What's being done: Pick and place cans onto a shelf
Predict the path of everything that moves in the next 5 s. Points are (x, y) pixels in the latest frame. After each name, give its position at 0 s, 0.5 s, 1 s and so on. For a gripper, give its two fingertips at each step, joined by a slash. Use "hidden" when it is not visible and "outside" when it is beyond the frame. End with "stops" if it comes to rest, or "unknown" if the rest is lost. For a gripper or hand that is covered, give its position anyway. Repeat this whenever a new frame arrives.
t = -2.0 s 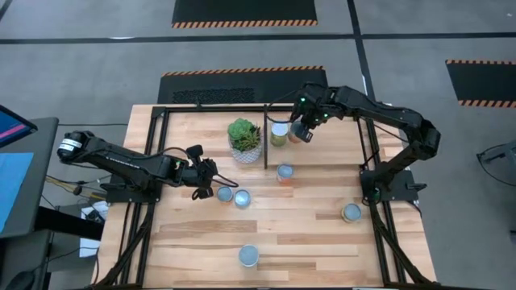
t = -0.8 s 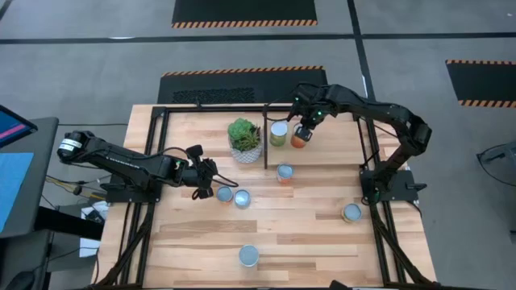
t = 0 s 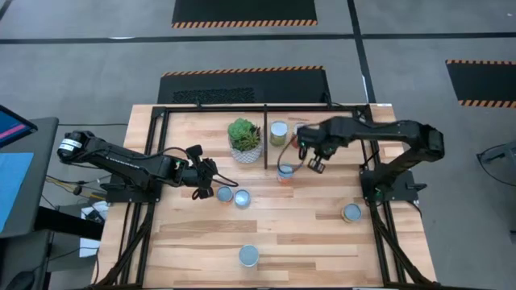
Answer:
short orange can: (225, 194) (225, 194) (225, 194) (225, 194) (225, 194) (225, 194) (225, 194) (225, 194) (225, 195) (234, 196) (245, 196)
short silver can: (242, 199) (242, 199) (242, 199) (242, 199) (242, 199) (242, 199) (242, 199) (242, 199) (242, 199) (249, 200) (260, 200)
robot's left gripper: (214, 169)/(214, 169) (214, 167)/(214, 167) (214, 166)/(214, 166) (215, 166)/(215, 166) (215, 166)/(215, 166) (215, 166)/(215, 166) (215, 166)/(215, 166) (215, 166)/(215, 166) (217, 178)/(217, 178) (215, 194)/(215, 194) (223, 207)/(223, 207)
robot's right gripper: (323, 152)/(323, 151) (312, 149)/(313, 148) (305, 143)/(305, 143) (304, 142)/(305, 141) (305, 142)/(306, 142) (306, 149)/(307, 149) (301, 163)/(302, 162) (276, 196)/(276, 195) (271, 228)/(271, 226) (296, 230)/(296, 229) (304, 224)/(304, 223)

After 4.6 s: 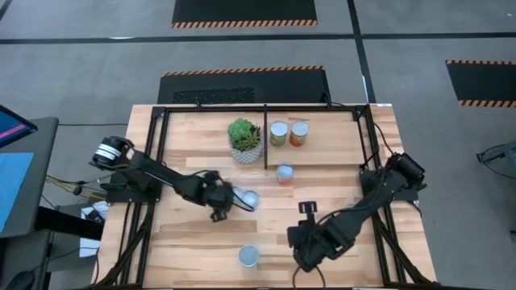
large white can: (248, 256) (248, 256) (248, 256) (249, 256) (270, 250) (275, 246) (284, 238) (294, 229) (299, 223) stops
short orange can: (235, 196) (247, 196) (259, 196) stops
short silver can: (250, 200) (262, 201) (275, 201) stops
robot's left gripper: (225, 197)/(225, 197) (220, 213)/(220, 213) (225, 251)/(225, 251) (240, 267)/(240, 267) (260, 253)/(260, 253) (266, 254)/(266, 254) (269, 257)/(269, 257) (288, 236)/(288, 236) (257, 221)/(257, 221) (233, 184)/(233, 184) (251, 192)/(251, 192)
robot's right gripper: (298, 230)/(298, 228) (302, 223)/(302, 222) (299, 225)/(299, 224) (305, 218)/(305, 217) (306, 217)/(306, 216) (311, 221)/(311, 219) (313, 221)/(313, 220) (313, 221)/(313, 219) (315, 217)/(315, 215) (308, 178)/(309, 177) (312, 175)/(312, 174)

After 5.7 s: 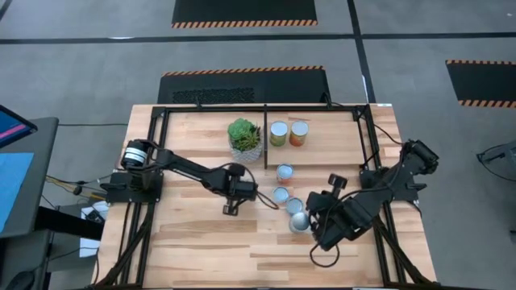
large white can: (299, 223) (299, 223) (299, 223) (299, 223) (299, 223) (299, 223) (299, 223) (300, 222) (301, 219) (298, 194) (292, 162)
robot's left gripper: (238, 191)/(238, 191) (241, 189)/(241, 189) (251, 191)/(251, 191) stops
robot's right gripper: (315, 195)/(316, 194) (304, 202)/(304, 200) (303, 214)/(303, 210) (302, 219)/(302, 206) (301, 217)/(301, 207) (300, 218)/(301, 208) (300, 218)/(301, 210) (300, 214)/(300, 213) (306, 212)/(306, 212) (307, 187)/(307, 186) (304, 154)/(304, 154)

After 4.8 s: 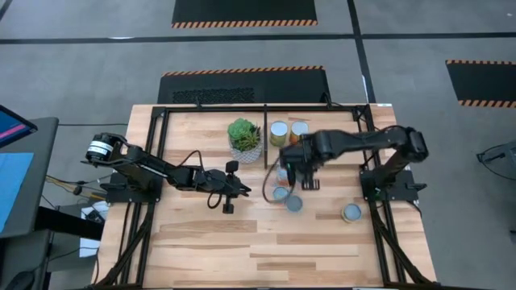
large white can: (293, 171) (291, 150) (289, 149) stops
robot's right gripper: (305, 166)/(305, 166) (295, 145)/(295, 145) (291, 143)/(291, 143) (289, 143)/(289, 141) (289, 142)/(289, 140) (291, 138)/(291, 136) (291, 142)/(291, 141) (286, 148)/(286, 147) (283, 148)/(283, 147) (284, 146)/(284, 145) (308, 149)/(308, 148)

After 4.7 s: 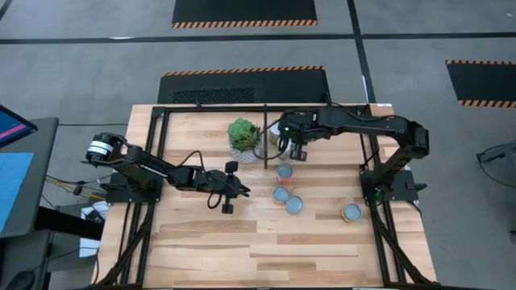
robot's right gripper: (293, 138)/(293, 137) (304, 149)/(304, 148) (294, 148)/(295, 147) (290, 148)/(290, 147) (293, 150)/(293, 149) (320, 143)/(321, 142) (318, 132)/(319, 131) (307, 132)/(308, 131) (304, 132)/(304, 131) (314, 153)/(315, 152) (291, 179)/(291, 178)

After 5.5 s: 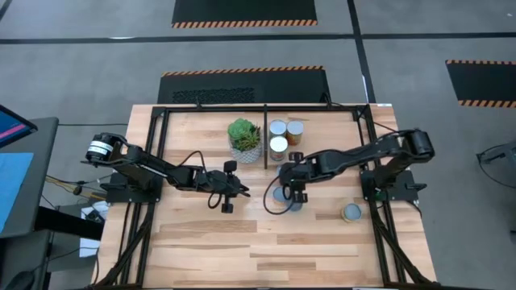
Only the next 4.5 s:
small red-and-white can: (285, 174) (285, 174) (292, 176) (314, 163) (314, 141) (313, 135) (315, 135) stops
robot's right gripper: (287, 185)/(286, 177) (286, 184)/(285, 178) (296, 184)/(296, 183) (321, 161)/(322, 161) (313, 143)/(314, 143) (312, 138)/(313, 137) (312, 140)/(314, 136) (323, 150)/(326, 144) (332, 140)/(335, 136) (328, 131)/(332, 128)

